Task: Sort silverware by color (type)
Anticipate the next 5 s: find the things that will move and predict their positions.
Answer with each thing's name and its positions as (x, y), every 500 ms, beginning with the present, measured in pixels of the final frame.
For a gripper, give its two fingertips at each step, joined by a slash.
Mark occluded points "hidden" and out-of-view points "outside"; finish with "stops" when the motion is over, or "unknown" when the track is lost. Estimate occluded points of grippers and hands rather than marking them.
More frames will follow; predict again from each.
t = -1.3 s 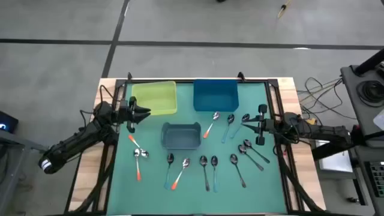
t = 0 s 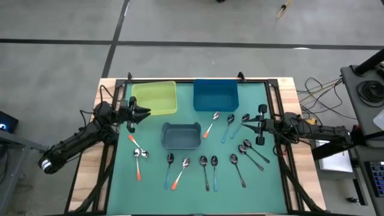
robot's left gripper: (151, 110)/(151, 113) (151, 110)/(151, 113) (151, 110)/(151, 113) (149, 107)/(149, 110) (142, 107)/(141, 110) (138, 96)/(137, 99) (138, 91)/(137, 93) (143, 94)/(143, 96) (165, 97)/(165, 100) (164, 85)/(165, 88) (164, 85)/(165, 88)
robot's right gripper: (241, 126)/(241, 124) (241, 126)/(241, 124) (241, 126)/(241, 124) (241, 121)/(241, 120) (236, 116)/(237, 114) (230, 113)/(231, 112) (224, 113)/(225, 112) (221, 118)/(222, 118) (235, 127)/(236, 127) (241, 127)/(242, 127) (238, 123)/(240, 123)

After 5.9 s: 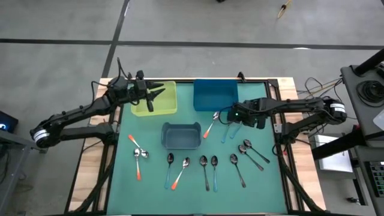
blue-handled spoon: (240, 126) (240, 126) (240, 126) (240, 126) (240, 126) (241, 126) (244, 122) (243, 108) (221, 91) (196, 84) (177, 80)
robot's left gripper: (164, 85)/(165, 88) (166, 86)/(167, 89) (168, 86)/(169, 89) (168, 85)/(169, 88) (168, 85)/(169, 88) (168, 85)/(169, 88) (167, 84)/(168, 87) (166, 84)/(167, 87) (167, 92)/(167, 95) (151, 95)/(151, 98) (136, 94)/(137, 97)
robot's right gripper: (237, 122)/(242, 123) (238, 124)/(243, 126) (239, 125)/(244, 127) (240, 126)/(243, 127) (241, 127)/(242, 127) (242, 127)/(242, 127) (247, 124)/(247, 124) (244, 109)/(244, 109) (217, 91)/(217, 91) (192, 84)/(192, 84) (172, 77)/(172, 77)

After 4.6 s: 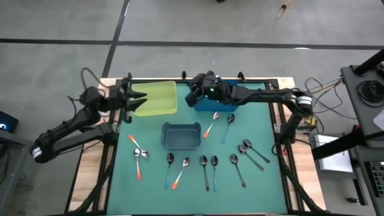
blue-handled spoon: (191, 83) (173, 79) (164, 83) (157, 87) (159, 90) (160, 94) (161, 95) (160, 98) (159, 103) stops
robot's left gripper: (146, 95)/(146, 98) (134, 92)/(135, 95) (130, 91)/(131, 94) (130, 91)/(131, 95) (130, 91)/(132, 95) (131, 91)/(132, 95) (131, 91)/(132, 95) (131, 91)/(132, 95) (131, 91)/(132, 95) (132, 92)/(133, 95) (139, 95)/(140, 98)
robot's right gripper: (187, 84)/(187, 84) (170, 77)/(170, 76) (158, 79)/(158, 79) (154, 87)/(154, 86) (156, 92)/(156, 92) (157, 94)/(157, 94) (158, 95)/(158, 95) (157, 96)/(157, 95) (158, 95)/(158, 94) (166, 98)/(166, 96) (179, 109)/(179, 107)

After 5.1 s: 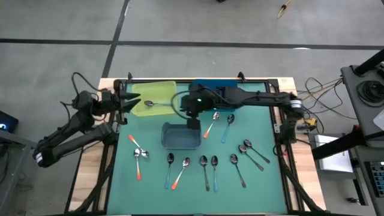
robot's left gripper: (142, 95)/(142, 98) (150, 100)/(150, 103) (159, 107)/(158, 110) (146, 119)/(147, 121) (140, 135)/(140, 137) (139, 144)/(138, 147) (137, 143)/(137, 147) (137, 141)/(136, 147) (137, 142)/(137, 147) (138, 144)/(138, 144) (135, 143)/(135, 143)
robot's right gripper: (181, 110)/(181, 108) (196, 113)/(196, 111) (204, 120)/(204, 119) (207, 122)/(207, 120) stops

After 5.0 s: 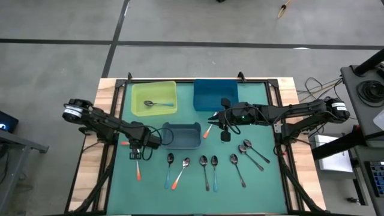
orange-handled spoon: (136, 144) (134, 139) (151, 125) (168, 112) (184, 100) (201, 88) (208, 86) (209, 90) (208, 91) (207, 93) (210, 96)
robot's left gripper: (135, 143)/(135, 143) (135, 138)/(135, 138) (153, 125)/(153, 125) (182, 98)/(182, 98) (198, 83)/(198, 83) (210, 78)/(210, 78) (210, 84)/(210, 84) (208, 89)/(208, 89) (207, 90)/(207, 90) stops
robot's right gripper: (208, 122)/(208, 120) (208, 122)/(208, 120) (213, 121)/(213, 119) (221, 125)/(221, 123) (228, 124)/(228, 122) stops

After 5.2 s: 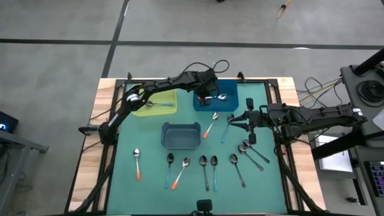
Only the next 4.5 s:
robot's left gripper: (207, 92)/(207, 93) (209, 96)/(209, 96) (208, 103)/(208, 103) (197, 108)/(197, 108) (185, 98)/(185, 98) (178, 94)/(178, 94) (173, 95)/(173, 95) stops
robot's right gripper: (230, 124)/(230, 122) (230, 120)/(230, 118) (230, 121)/(230, 119) (224, 126)/(224, 124) (222, 131)/(223, 129) (230, 143)/(231, 142) (242, 157)/(243, 156) (247, 158)/(250, 157) stops

